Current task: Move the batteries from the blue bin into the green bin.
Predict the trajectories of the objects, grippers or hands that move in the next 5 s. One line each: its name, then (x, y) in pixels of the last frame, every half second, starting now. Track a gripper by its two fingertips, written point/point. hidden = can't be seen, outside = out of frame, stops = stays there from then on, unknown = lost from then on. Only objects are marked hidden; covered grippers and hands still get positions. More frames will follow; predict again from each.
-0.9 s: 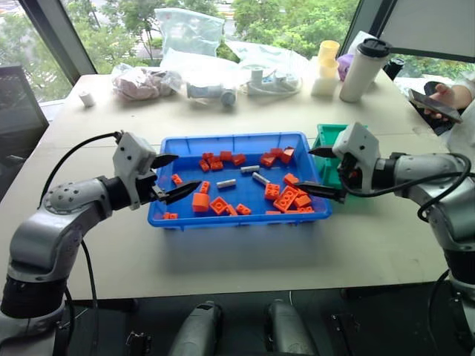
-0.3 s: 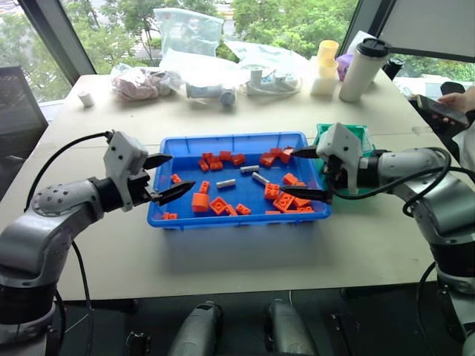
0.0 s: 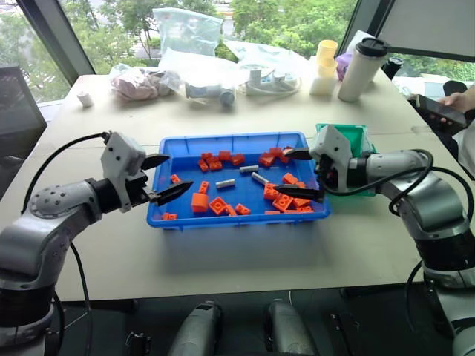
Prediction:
grey battery: (225, 183) (222, 184) (237, 178) (280, 161) (322, 144) (338, 140) hidden hidden hidden hidden (342, 154)
grey battery: (249, 168) hidden hidden hidden (241, 168) (243, 168) (245, 168) (243, 169) (242, 169) (243, 133) (319, 140)
grey battery: (260, 179) (257, 179) (255, 179) (254, 178) (253, 178) (255, 178) (256, 179) (254, 178) hidden (271, 182) (274, 182)
square orange brick: (271, 191) (268, 191) (267, 190) (265, 190) (264, 190) (266, 190) (268, 191) (265, 191) (263, 191) (247, 211) (250, 211)
small orange brick: (237, 159) hidden hidden hidden (229, 159) (232, 159) (234, 159) (232, 159) (230, 159) (226, 152) (229, 152)
left gripper: (170, 156)/(194, 182) (164, 156)/(188, 181) (164, 157)/(189, 181) (173, 156)/(197, 181) (182, 155)/(205, 180) (185, 155)/(208, 180) (185, 154)/(207, 180) (184, 156)/(207, 182) (181, 155)/(205, 181) (183, 154)/(207, 179) (192, 154)/(215, 179)
right gripper: (284, 154)/(273, 188) (236, 161)/(229, 191) (234, 163)/(228, 186) (278, 153)/(274, 168) (323, 143)/(320, 151) (323, 141)/(316, 152) (280, 140)/(265, 164) (245, 151)/(235, 175) (242, 161)/(237, 179) (249, 134)/(246, 139) (325, 140)/(322, 146)

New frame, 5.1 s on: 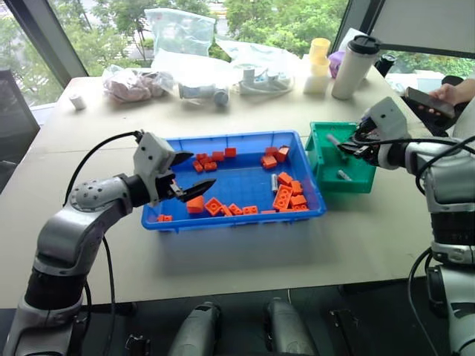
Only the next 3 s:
grey battery: (335, 142) (336, 149) (338, 157) stops
grey battery: (275, 182) (275, 182) (275, 182) (298, 168) (326, 151) (355, 133) hidden
right gripper: (340, 142)/(337, 147) (307, 158)/(300, 171) (275, 174)/(263, 194) (294, 160)/(285, 178) (320, 144)/(314, 158) (346, 128)/(344, 137) (339, 136)/(327, 148)

